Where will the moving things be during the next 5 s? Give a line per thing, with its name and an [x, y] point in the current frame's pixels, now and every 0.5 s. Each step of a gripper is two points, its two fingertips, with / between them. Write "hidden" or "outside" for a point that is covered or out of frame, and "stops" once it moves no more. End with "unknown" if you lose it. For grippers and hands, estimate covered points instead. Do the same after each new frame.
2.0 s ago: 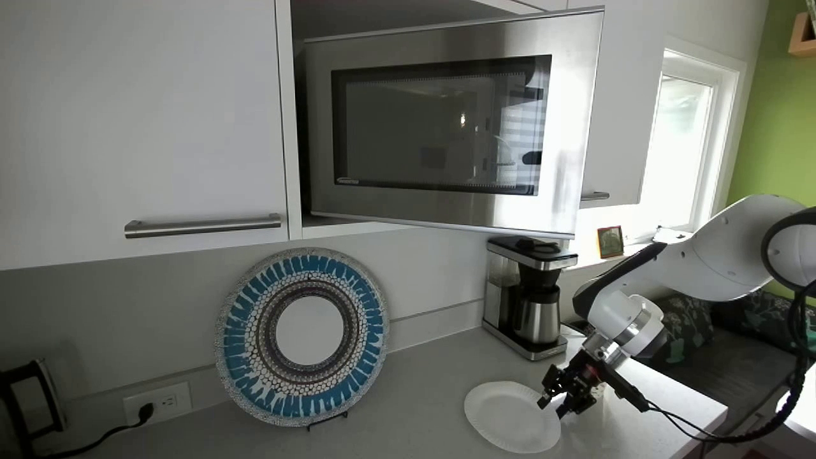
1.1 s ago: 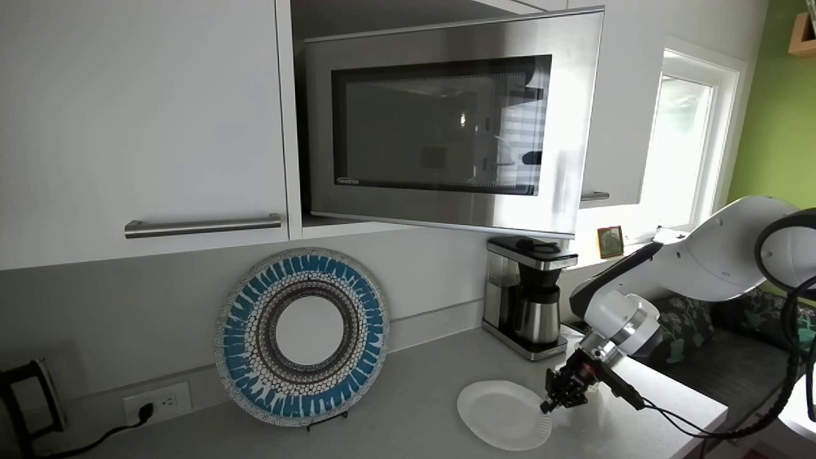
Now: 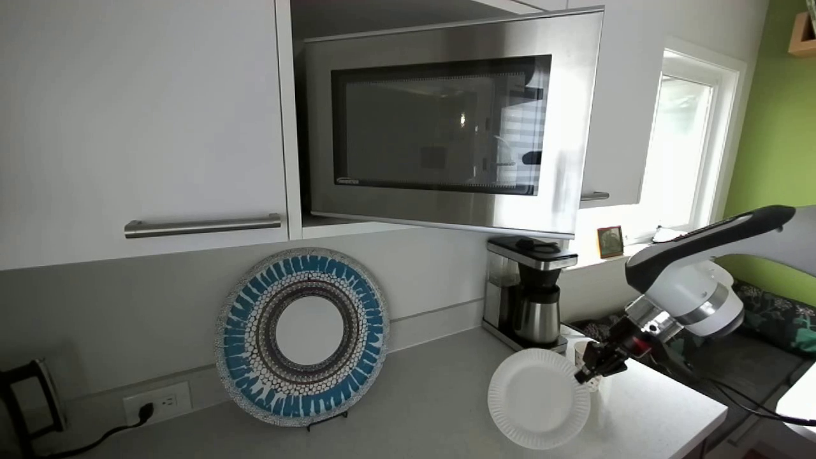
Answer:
white paper plate: [539, 399] [544, 394] [547, 378] [552, 351] [559, 313] [565, 276] [561, 254] [540, 219] [519, 190] [502, 174] [498, 156]
gripper: [579, 383]/[578, 383] [586, 377]/[586, 377] [586, 372]/[586, 372] [601, 326]/[601, 326] [614, 271]/[614, 271] [616, 270]/[616, 270] [615, 247]/[615, 247] [599, 211]/[599, 211] [571, 192]/[571, 192] [562, 187]/[562, 187] [562, 170]/[562, 170]

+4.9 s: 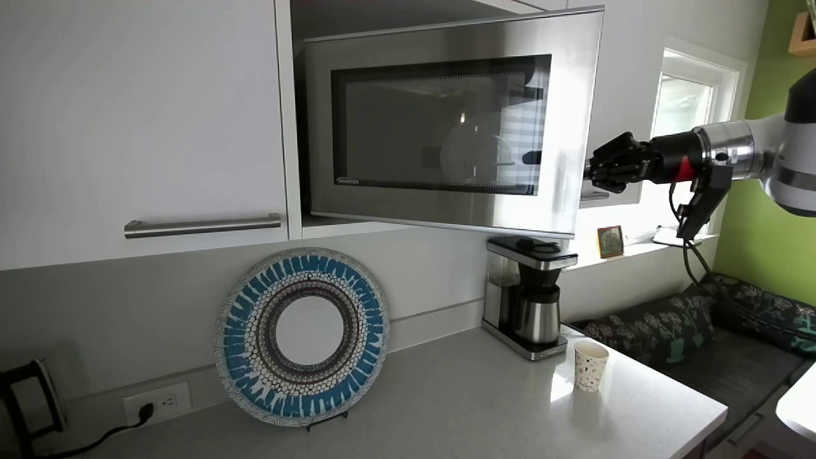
white paper plate: [500, 158] [493, 150] [476, 152] [472, 152] [470, 152] [451, 154] [431, 157] [417, 163] [404, 163] [395, 166] [390, 173]
gripper: [563, 176]/[563, 176] [551, 164]/[551, 163] [527, 168]/[527, 168] [525, 169]/[525, 168] [525, 169]/[525, 169] [504, 171]/[504, 170] [482, 166]/[482, 165] [467, 170]/[467, 170] [455, 169]/[455, 168] stops

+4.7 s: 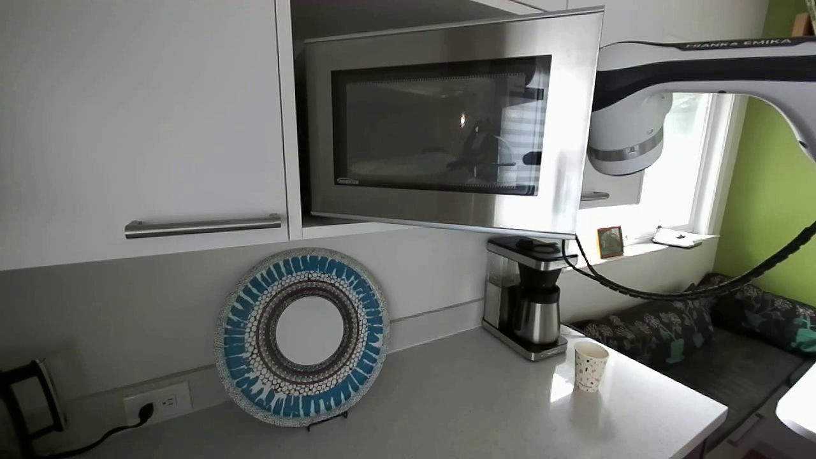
gripper: [449, 169]/[449, 169] [455, 170]/[451, 159] [473, 175]/[456, 144] [493, 180]/[466, 149] [521, 164]/[491, 139] [527, 159]/[496, 137] [555, 150]/[522, 130] [598, 111]/[570, 94] [615, 71]/[592, 52] [630, 63]/[611, 58] [679, 46]/[671, 64]

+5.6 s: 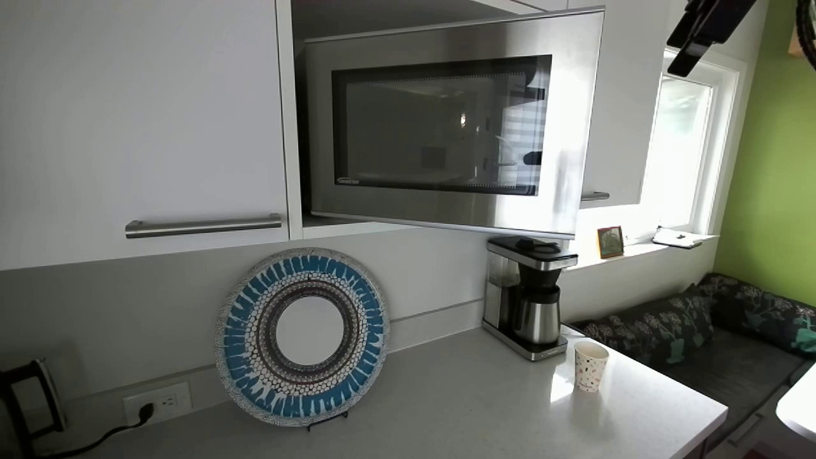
stainless steel microwave door: [446, 126] [446, 126] [446, 126] [446, 126] [445, 127] [442, 128] [436, 128] [430, 129] [419, 129] stops
gripper: [674, 48]/[675, 73] [659, 33]/[676, 73] outside/[690, 40] [597, 32]/[598, 58] [539, 46]/[539, 47] [517, 79]/[517, 79] [511, 94]/[510, 94] [508, 102]/[508, 103] [491, 121]/[491, 121] [487, 116]/[487, 116] [487, 115]/[487, 115]

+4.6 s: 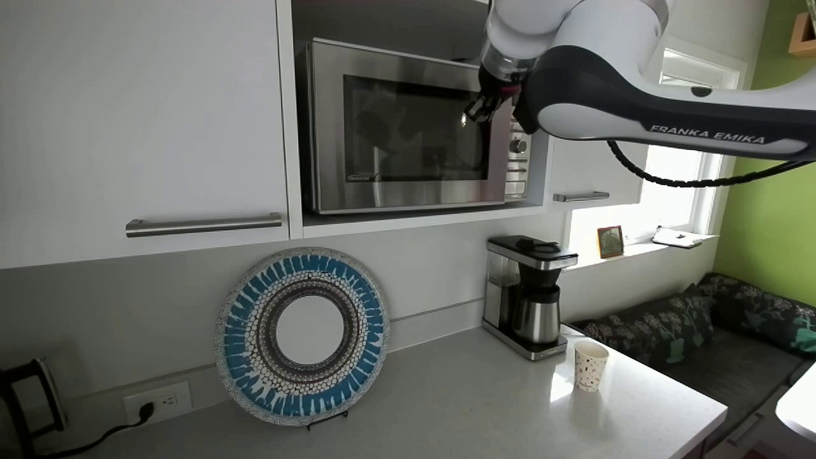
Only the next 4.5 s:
gripper: [487, 115]/[487, 115] [487, 114]/[487, 115] [491, 114]/[491, 114] [494, 116]/[494, 116] [492, 116]/[492, 116] [525, 120]/[524, 121] [521, 108]/[521, 108] [529, 88]/[529, 88] [549, 64]/[548, 65] [566, 65]/[561, 67]

